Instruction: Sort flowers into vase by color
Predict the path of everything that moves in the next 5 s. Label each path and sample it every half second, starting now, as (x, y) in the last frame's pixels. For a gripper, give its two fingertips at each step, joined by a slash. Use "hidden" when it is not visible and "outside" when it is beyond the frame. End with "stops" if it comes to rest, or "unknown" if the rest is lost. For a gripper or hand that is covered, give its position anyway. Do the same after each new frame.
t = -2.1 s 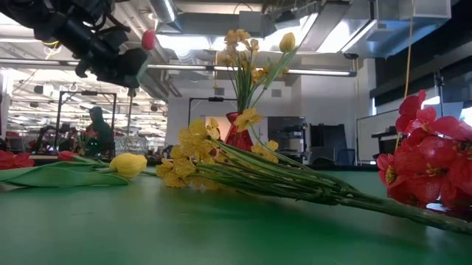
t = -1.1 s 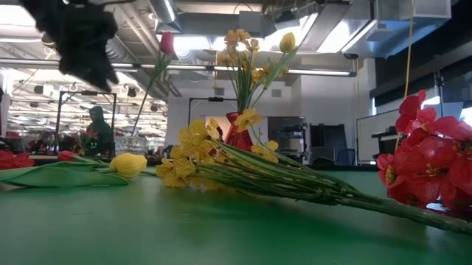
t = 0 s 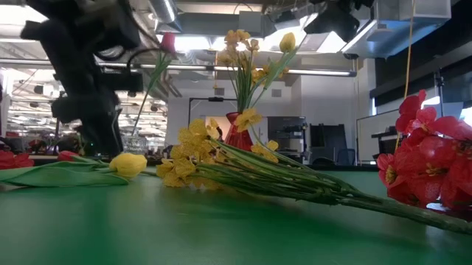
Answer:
red tulip: (85, 161) (85, 161) (52, 160) (42, 109) (52, 27) (63, 10) (64, 8) (66, 6) hidden hidden hidden
robot's left gripper: (121, 153)/(117, 160) (119, 165)/(118, 172) (114, 175)/(113, 177) (100, 121)/(100, 122) (133, 3)/(133, 3) outside outside outside outside outside outside
robot's right gripper: (309, 1)/(305, 30) outside/(302, 25) outside/(302, 25) outside/(299, 21) outside outside outside outside outside outside outside

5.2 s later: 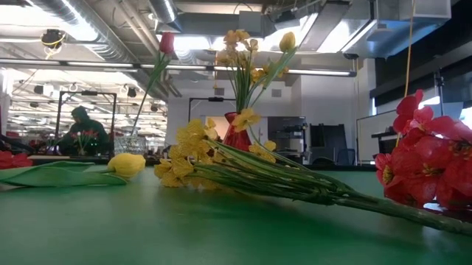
robot's left gripper: outside (120, 5)/outside outside outside outside outside outside outside outside outside outside

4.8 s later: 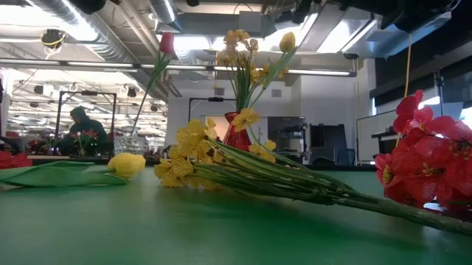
red tulip: hidden hidden hidden hidden (132, 22) (141, 46) (142, 62) (143, 66) (152, 68) stops
robot's left gripper: outside outside outside outside (134, 24)/(134, 24) (141, 65)/(141, 65) (142, 79)/(142, 79) (136, 89)/(140, 89) (123, 89)/(134, 90) (123, 70)/(130, 61) (78, 33)/(59, 2)

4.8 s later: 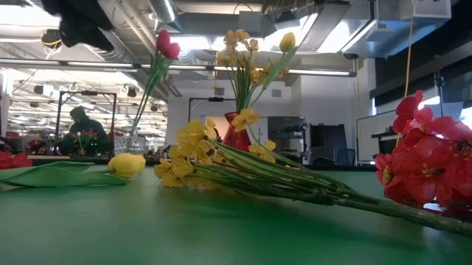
bunch of small red flowers: (12, 161) (11, 162) (10, 163) (9, 163) hidden (82, 21) (106, 16) (103, 16) (105, 11) (105, 2) hidden
robot's left gripper: (111, 48)/(109, 29) (4, 73)/outside outside outside (15, 29)/(14, 29) outside outside outside outside outside outside
robot's right gripper: outside outside outside outside outside outside outside/(188, 4) outside outside outside outside

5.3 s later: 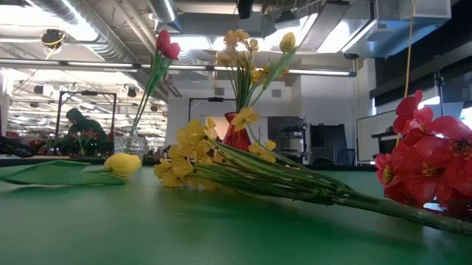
robot's left gripper: outside (73, 11)/outside (99, 92)/(102, 84) (150, 71)/(148, 62) outside outside outside outside outside outside (185, 37)/(185, 37)

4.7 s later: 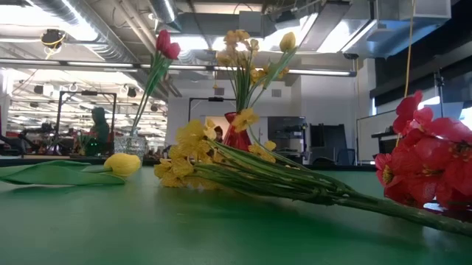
bunch of small red flowers: hidden (147, 22) (129, 27) (118, 34) (134, 47) (139, 62) (143, 73) stops
robot's left gripper: outside (157, 41)/(157, 40) (123, 44)/(124, 44) (123, 61)/(124, 61) (140, 79)/(140, 79) (140, 88)/(146, 89) (117, 94)/(128, 95) (106, 88)/(108, 76) (81, 69)/(65, 46) outside outside
robot's right gripper: outside outside outside outside outside outside outside outside outside/(328, 7) outside outside/(374, 2)

